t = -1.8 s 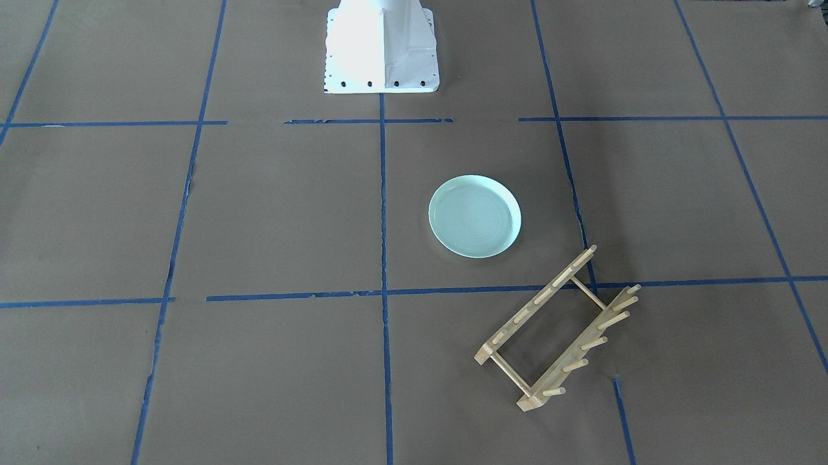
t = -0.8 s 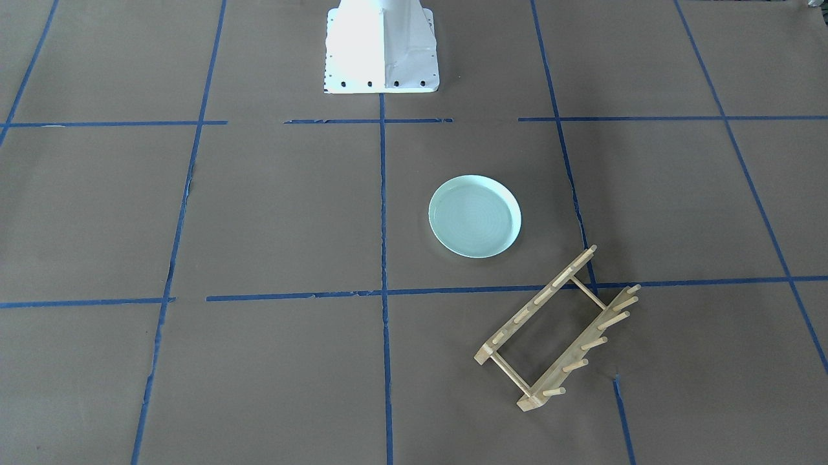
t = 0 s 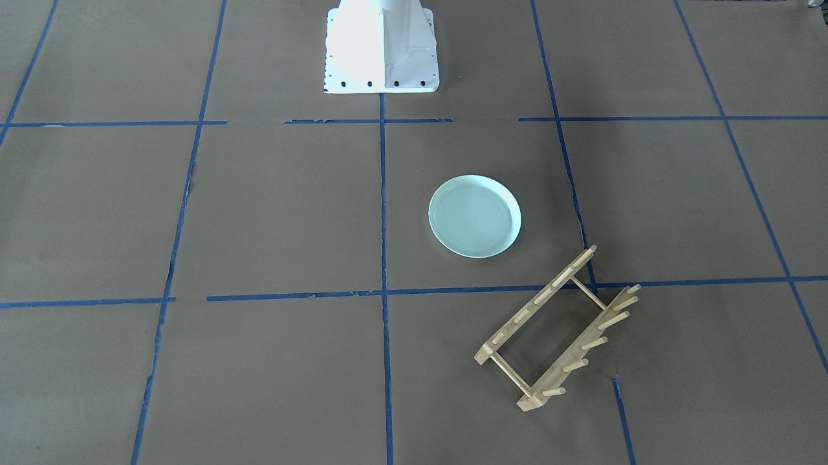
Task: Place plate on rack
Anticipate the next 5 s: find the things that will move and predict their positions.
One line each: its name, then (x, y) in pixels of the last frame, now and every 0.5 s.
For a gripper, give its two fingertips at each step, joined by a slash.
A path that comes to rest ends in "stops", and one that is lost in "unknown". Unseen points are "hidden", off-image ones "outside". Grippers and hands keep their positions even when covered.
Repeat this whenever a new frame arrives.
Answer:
light green plate: (475, 216) (475, 216) (475, 216) (475, 216) (475, 216) (475, 216) (475, 216) (477, 216) (476, 220) (471, 231) (502, 265)
robot's left gripper: outside (785, 150)/(746, 143) (633, 166)/(592, 169) (513, 170)/(469, 182) (464, 195)/(423, 209) (460, 214)/(421, 224) (453, 224)/(425, 230) (451, 229)/(426, 235) (436, 233)/(433, 234) (424, 231)/(423, 231) (477, 247)/(476, 247)

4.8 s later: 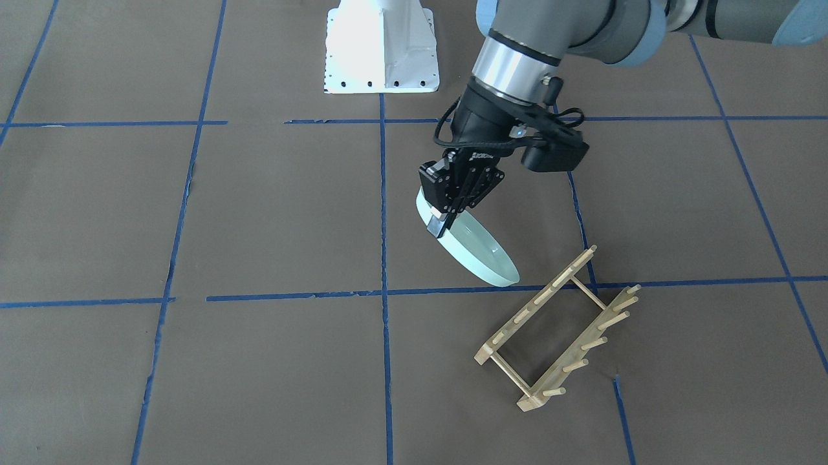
light green plate: (468, 238) (539, 295) (584, 335) (575, 339) (566, 343) (557, 344) (550, 345) (547, 348) stops
robot's left gripper: (437, 233)/(436, 234) (533, 274)/(532, 274) (595, 335)/(595, 335) (588, 342)/(588, 342) (565, 338)/(565, 338) (549, 338)/(548, 338) (544, 341)/(543, 341) (537, 340)/(536, 340) (542, 341)/(537, 343) (636, 325)/(618, 327) (763, 280)/(731, 279)

